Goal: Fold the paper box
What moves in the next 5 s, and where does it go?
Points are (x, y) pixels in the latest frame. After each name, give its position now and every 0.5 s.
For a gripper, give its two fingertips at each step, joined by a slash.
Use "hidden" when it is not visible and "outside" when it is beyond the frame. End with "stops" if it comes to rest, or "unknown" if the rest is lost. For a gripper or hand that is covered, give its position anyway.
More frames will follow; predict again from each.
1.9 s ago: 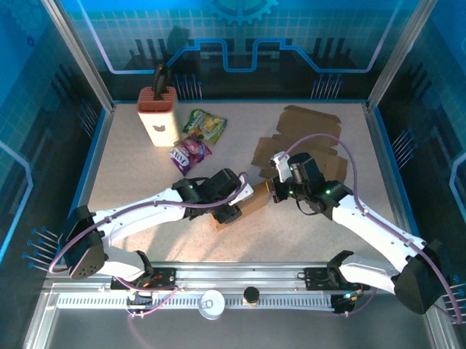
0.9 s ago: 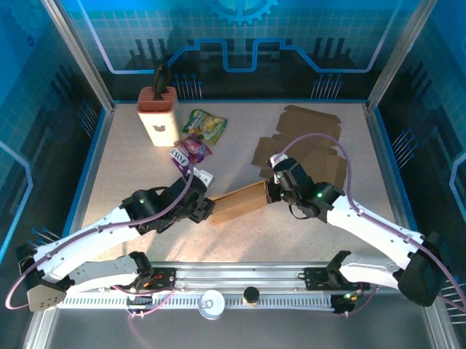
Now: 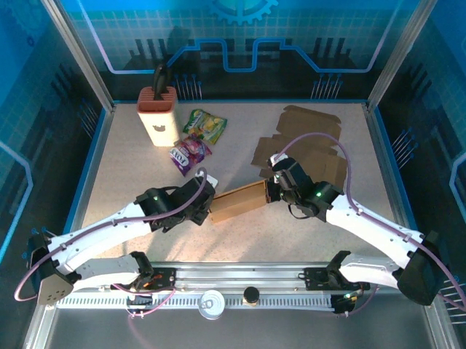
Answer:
robot's right gripper: (269, 183)/(269, 183) (269, 183)/(269, 183) (269, 183)/(269, 183) (269, 183)/(269, 183) (267, 183)/(267, 183) (267, 182)/(267, 182) (267, 182)/(267, 182) (267, 182)/(267, 182) (263, 192)/(276, 192) (264, 184)/(276, 197) (263, 175)/(267, 193)

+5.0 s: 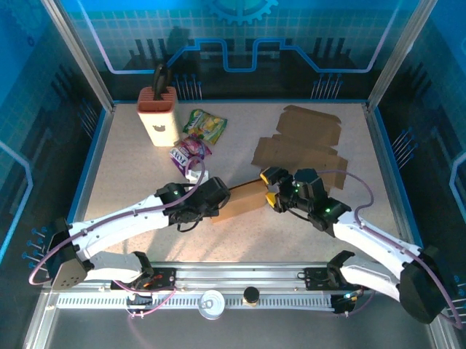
brown cardboard box: (239, 201) (239, 201) (237, 199) (237, 198) (237, 198) (237, 198) (238, 199) (241, 203) (246, 206) (244, 210) (242, 213)
robot's left gripper: (206, 204)/(206, 204) (202, 206)/(213, 206) (195, 199)/(210, 195) (196, 196)/(209, 191) (201, 200)/(209, 196) (204, 200)/(208, 198) (206, 199)/(207, 199) (210, 203)/(210, 203) (215, 208)/(215, 208) (213, 219)/(214, 219) (208, 213)/(219, 214)
robot's right gripper: (263, 175)/(267, 193) (263, 177)/(265, 189) (262, 179)/(264, 187) (263, 181)/(264, 189) (263, 183)/(265, 190) (263, 184)/(265, 191) (264, 185)/(265, 188) (271, 184)/(278, 199) (270, 193)/(279, 203) (268, 212)/(278, 220) (270, 215)/(282, 219)

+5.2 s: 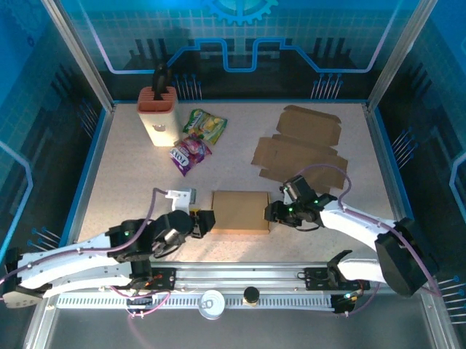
brown cardboard box: (241, 212) (208, 209) (182, 207) (157, 205) (151, 204) stops
brown cardboard box blank: (302, 149) (302, 149) (302, 149) (302, 149) (295, 154) (284, 162) (270, 170) (256, 179) (257, 178) (258, 176) (261, 174)
robot's left gripper: (201, 211)/(213, 212) (186, 216)/(198, 217) (180, 213)/(192, 215) (187, 212)/(201, 214) (215, 213)/(229, 215) (214, 221)/(226, 218) (212, 220)/(221, 211) (213, 217)/(219, 207) (218, 211)/(222, 204) (221, 205)/(222, 202) (224, 200)/(224, 200)
robot's right gripper: (266, 217)/(277, 219) (229, 212)/(237, 212) (183, 204)/(191, 204) (216, 178)/(226, 181) (279, 161)/(288, 167) (238, 195)/(248, 197) (234, 196)/(245, 198) (247, 196)/(258, 198) (258, 190)/(268, 194) (258, 192)/(267, 197) (258, 210)/(268, 216)

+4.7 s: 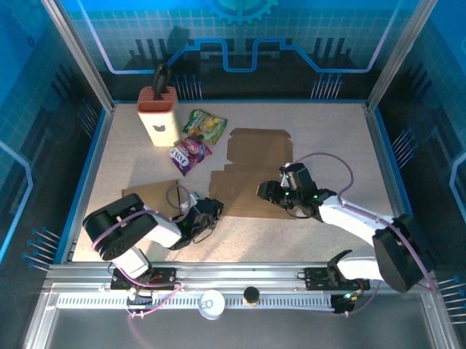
brown cardboard box blank: (258, 176) (263, 172) (268, 168) (267, 165) (277, 156) (292, 161) (290, 174) (277, 188) (274, 191) stops
robot's left gripper: (221, 204)/(221, 204) (228, 195)/(228, 195) (234, 192)/(234, 192) (236, 193)/(236, 193) (234, 195)/(240, 186) (202, 187)/(214, 181) (200, 191)/(215, 189) (193, 198)/(208, 196) (197, 196)/(209, 196) (210, 189)/(220, 191) (218, 187)/(229, 192)
robot's right gripper: (259, 192)/(268, 196) (262, 206)/(270, 216) (270, 194)/(271, 203) (276, 193)/(276, 194) (283, 174)/(283, 174) (303, 147)/(303, 147) (272, 153)/(272, 153) (263, 160)/(263, 160) stops

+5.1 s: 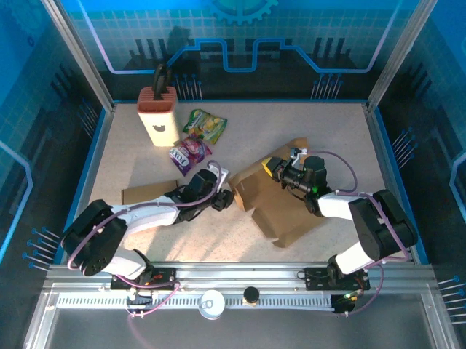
brown cardboard box blank: (278, 192) (280, 193) (272, 186) (270, 183) (273, 179) (279, 171) stops
robot's left gripper: (220, 189)/(231, 194) (224, 192)/(234, 199) (219, 182)/(230, 189) (221, 183)/(230, 190) (207, 180)/(223, 185) (206, 200)/(218, 197) (225, 190)/(233, 184) (230, 182)/(236, 176) (233, 177)/(239, 171) (228, 184)/(233, 178) (217, 193)/(221, 187)
robot's right gripper: (264, 163)/(264, 163) (263, 162)/(263, 162) (258, 156)/(258, 156) (256, 159)/(256, 159) (259, 154)/(259, 154) (273, 141)/(273, 141) (280, 139)/(280, 139) (281, 138)/(281, 138) (281, 137)/(281, 137) (279, 135)/(279, 135) (276, 139)/(276, 139)

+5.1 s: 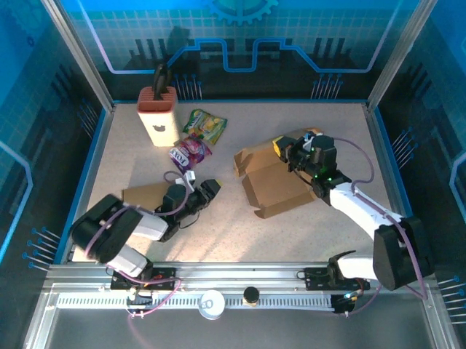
brown cardboard box blank: (280, 172) (274, 178) (271, 179) (271, 179) (272, 178) (273, 179) (273, 179) (272, 179) (271, 181) stops
robot's left gripper: (216, 190)/(221, 183) (208, 177)/(218, 174) (208, 179)/(220, 180) (215, 176)/(226, 180) (225, 177)/(234, 183) (231, 180)/(236, 184) (233, 180)/(239, 184) (233, 179)/(240, 182) (234, 179)/(240, 181) (232, 178)/(239, 180) (231, 177)/(236, 178)
robot's right gripper: (275, 141)/(275, 141) (267, 153)/(267, 153) (264, 155)/(264, 155) (262, 153)/(262, 153) (261, 152)/(261, 152) (260, 152)/(260, 152) (258, 152)/(258, 152) stops

